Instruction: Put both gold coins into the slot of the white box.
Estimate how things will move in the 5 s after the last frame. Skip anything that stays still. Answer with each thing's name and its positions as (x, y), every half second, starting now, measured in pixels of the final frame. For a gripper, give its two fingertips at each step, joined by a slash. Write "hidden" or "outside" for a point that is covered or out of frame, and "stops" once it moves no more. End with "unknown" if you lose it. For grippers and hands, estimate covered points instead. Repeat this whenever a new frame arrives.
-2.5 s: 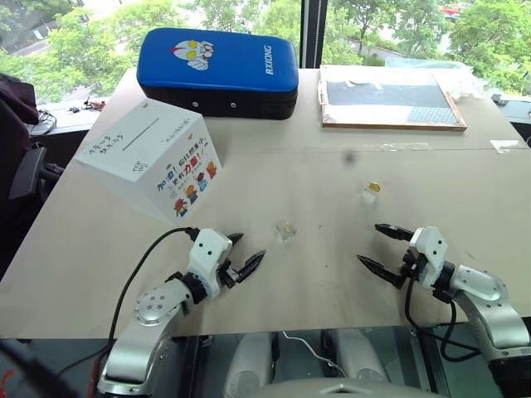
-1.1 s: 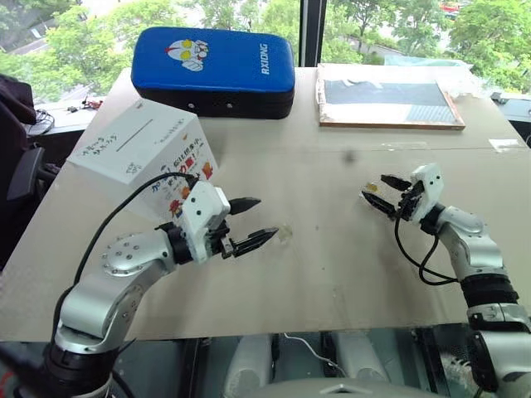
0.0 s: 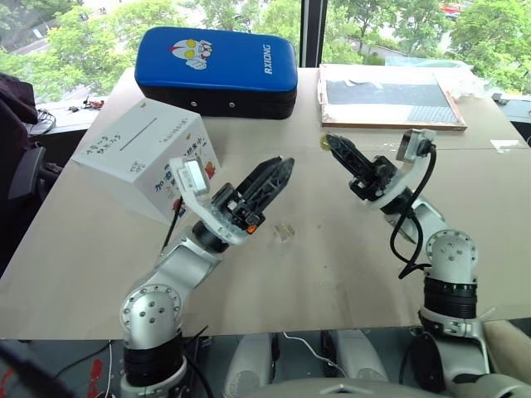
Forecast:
gold coin: (327, 143) (303, 141) (286, 142) (281, 141) (285, 139) (288, 137) (287, 139) (285, 139) (285, 141) hidden (270, 152)
left gripper: (280, 157)/(293, 159) (283, 148)/(291, 148) (281, 144)/(287, 141) (277, 141)/(281, 138) (280, 139)/(284, 137) (272, 139)/(275, 134) (274, 139)/(278, 135) (274, 144)/(278, 141) (275, 146)/(279, 143) (277, 146)/(282, 143) (273, 144)/(282, 139)
right gripper: (328, 134)/(326, 137) (304, 132)/(302, 135) (288, 132)/(286, 134) (282, 131)/(281, 134) (286, 130)/(284, 133) (289, 127)/(287, 131) (288, 129)/(286, 133) (286, 129)/(284, 133) (285, 131)/(284, 134) (280, 146)/(279, 149) (271, 143)/(270, 147)

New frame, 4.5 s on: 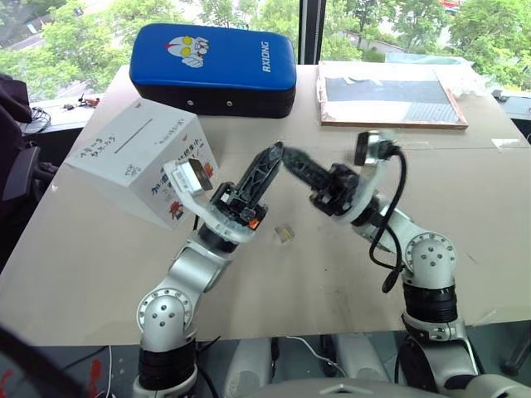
gold coin: hidden (270, 152) hidden (290, 128) (281, 137) (275, 143) (275, 143) (249, 126) (163, 127) (130, 132) (124, 133)
left gripper: (277, 146)/(282, 143) (273, 144)/(282, 139) (269, 139)/(275, 134) (264, 143)/(268, 138) (265, 141)/(269, 136) (266, 139)/(270, 136) (267, 141)/(270, 138) (241, 121)/(244, 119) (160, 119)/(163, 122) (129, 125)/(131, 127) (122, 130)/(124, 132)
right gripper: (280, 146)/(279, 149) (271, 143)/(270, 147) (266, 139)/(265, 142) (291, 117)/(290, 120) (282, 127)/(280, 130) (275, 133)/(273, 136) (275, 133)/(273, 136) (305, 134)/(300, 137) (290, 138)/(282, 174) (285, 138)/(275, 173) (284, 136)/(274, 172)

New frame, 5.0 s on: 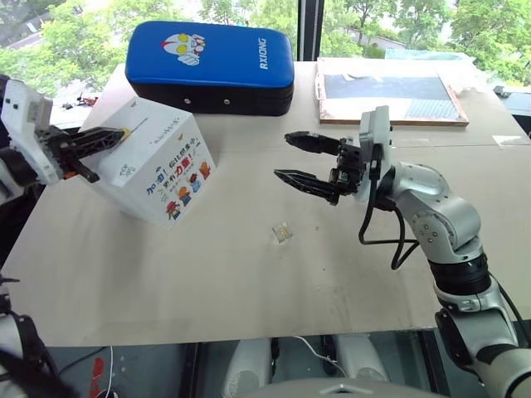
gold coin: (286, 231) (286, 231) (280, 230) (283, 227) (283, 227) (277, 209) (268, 172) (265, 145) (260, 133) (256, 137) (263, 138)
left gripper: (122, 130)/(124, 132) (119, 121)/(142, 137) (221, 201)/(230, 231) (227, 228)/(236, 255) (231, 228)/(240, 256) (234, 201)/(246, 225) (236, 138)/(247, 147) (236, 107)/(241, 103) (249, 124)/(253, 121) (250, 125)/(253, 123) (255, 127)/(258, 125)
right gripper: (284, 136)/(274, 172) (287, 145)/(275, 178) (285, 206)/(276, 235) (286, 208)/(277, 237) (283, 217)/(280, 229) (277, 205)/(276, 211) (270, 169)/(266, 174) (267, 144)/(264, 147) (261, 133)/(259, 137) (257, 138)/(256, 141) (262, 137)/(260, 140)

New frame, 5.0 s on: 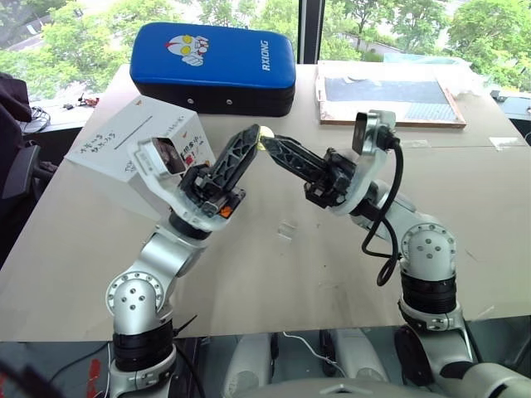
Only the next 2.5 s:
gold coin: (263, 138) (242, 107) (186, 116) (134, 131) hidden hidden
left gripper: (255, 127)/(258, 125) (236, 91)/(240, 93) (185, 103)/(188, 105) (136, 121)/(139, 124) (126, 129)/(129, 130) (120, 112)/(142, 125)
right gripper: (262, 137)/(260, 140) (266, 147)/(256, 160) (260, 135)/(247, 158) (256, 127)/(240, 159) stops

